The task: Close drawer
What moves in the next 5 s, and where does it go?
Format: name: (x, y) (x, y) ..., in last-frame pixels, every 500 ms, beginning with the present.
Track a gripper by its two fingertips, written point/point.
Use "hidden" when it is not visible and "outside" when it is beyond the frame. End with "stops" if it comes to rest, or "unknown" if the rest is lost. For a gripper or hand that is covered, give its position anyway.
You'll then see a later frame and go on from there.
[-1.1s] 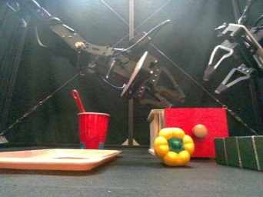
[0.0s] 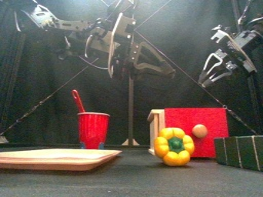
red wooden drawer with knob: (194, 132) (194, 132) (194, 132) (194, 132) (193, 132) (193, 132) (193, 132) (190, 132) (186, 132) (182, 133) (182, 133)
robot's left gripper: (158, 66)/(160, 63) (165, 78)/(168, 75) (173, 86)/(177, 82) (175, 93)/(178, 90) (174, 97)/(177, 94) (172, 108)/(175, 105) (170, 111)/(173, 108) (168, 112)/(172, 110) (168, 110)/(172, 109) (166, 110)/(170, 109) (165, 112)/(169, 111)
robot's right gripper: (198, 75)/(207, 83) (196, 84)/(198, 85) (190, 95)/(192, 96) (184, 103)/(186, 104) (183, 107)/(185, 108) (182, 112)/(183, 113) stops

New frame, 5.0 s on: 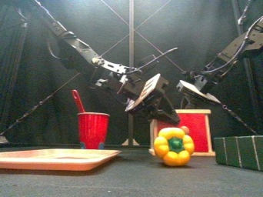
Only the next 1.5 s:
robot's left gripper: (165, 112)/(169, 111) (167, 105)/(170, 103) (164, 60)/(166, 57) (126, 41)/(126, 37)
robot's right gripper: (181, 113)/(183, 114) (181, 113)/(183, 114) (181, 103)/(183, 103) (184, 87)/(186, 88)

